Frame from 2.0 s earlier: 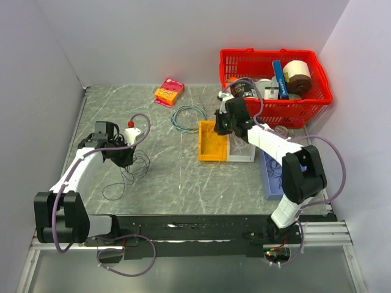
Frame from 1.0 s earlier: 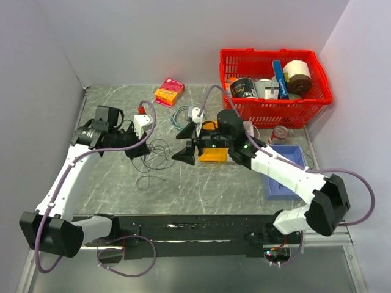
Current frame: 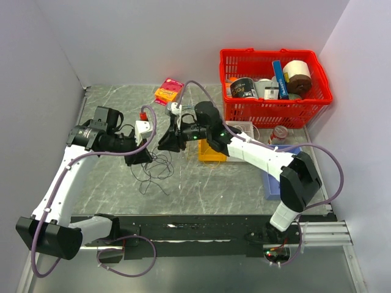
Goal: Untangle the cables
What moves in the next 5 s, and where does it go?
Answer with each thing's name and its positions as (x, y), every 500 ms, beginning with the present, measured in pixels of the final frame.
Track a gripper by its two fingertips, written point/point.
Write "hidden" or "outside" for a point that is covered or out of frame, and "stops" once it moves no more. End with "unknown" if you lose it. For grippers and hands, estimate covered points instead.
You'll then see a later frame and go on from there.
thin purple cable: (158, 165) (168, 158) (205, 143) (208, 126) (193, 113) (193, 110) (194, 111) (193, 110) (197, 107) (252, 101) (289, 98)
thin black cable: (148, 178) (148, 181) (194, 156) (199, 148) (186, 136) (190, 142) (200, 149) (205, 150) (200, 142) (127, 142) (90, 154)
robot's left gripper: (152, 160)/(153, 160) (150, 162)/(151, 163) (143, 170)/(143, 170) (141, 144)/(151, 159) (170, 141)/(173, 160) (178, 141)/(182, 160) (187, 154)/(183, 176) (192, 151)/(192, 166) (179, 160)/(179, 160) (116, 150)/(116, 150) (89, 146)/(89, 146)
robot's right gripper: (157, 148)/(158, 144) (180, 132)/(180, 132) (212, 110)/(212, 110) (225, 84)/(225, 84) (201, 81)/(201, 81) (204, 70)/(204, 70) (202, 71)/(202, 71) (200, 71)/(200, 71) (208, 69)/(208, 69) (285, 55)/(285, 55) (311, 63)/(311, 63)

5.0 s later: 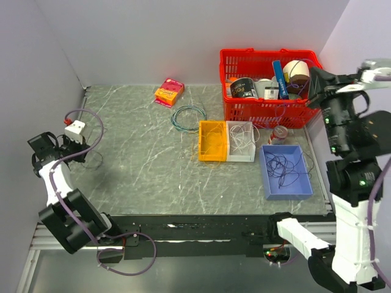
thin purple cable: (289, 98) (289, 133) (292, 143) (295, 138) (286, 156) (279, 165) stops
thin black cable: (91, 156) (113, 149) (128, 149) (128, 149) (128, 150) (129, 150) (137, 149) (161, 139) (168, 136) (178, 137) (269, 152)
robot's left gripper: (90, 147)/(90, 147) (99, 141)/(99, 141) (102, 140)/(102, 140) (105, 141)/(105, 141) (106, 142)/(106, 142) (108, 142)/(108, 142) (131, 132)/(131, 132) (143, 119)/(143, 119) (141, 114)/(141, 114) (133, 116)/(144, 131) (135, 132)/(148, 145)
robot's right gripper: (311, 65)/(311, 65) (316, 125)/(316, 125) (313, 128)/(313, 128) (324, 121)/(324, 121) (316, 150)/(316, 150) (292, 152)/(303, 164) (248, 131)/(268, 127) (154, 147)/(161, 125) (148, 126)/(148, 126) (196, 99)/(196, 99) (300, 103)/(300, 103)

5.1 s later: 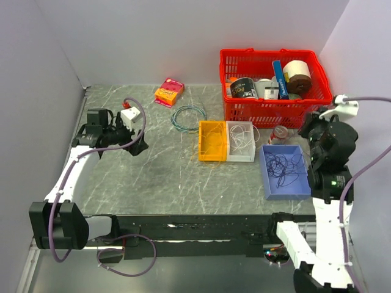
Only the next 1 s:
thin black cable: (294, 156) (285, 173) (285, 173)
robot's right gripper: (307, 113)/(307, 113) (294, 147)/(297, 149) (287, 141)/(306, 153)

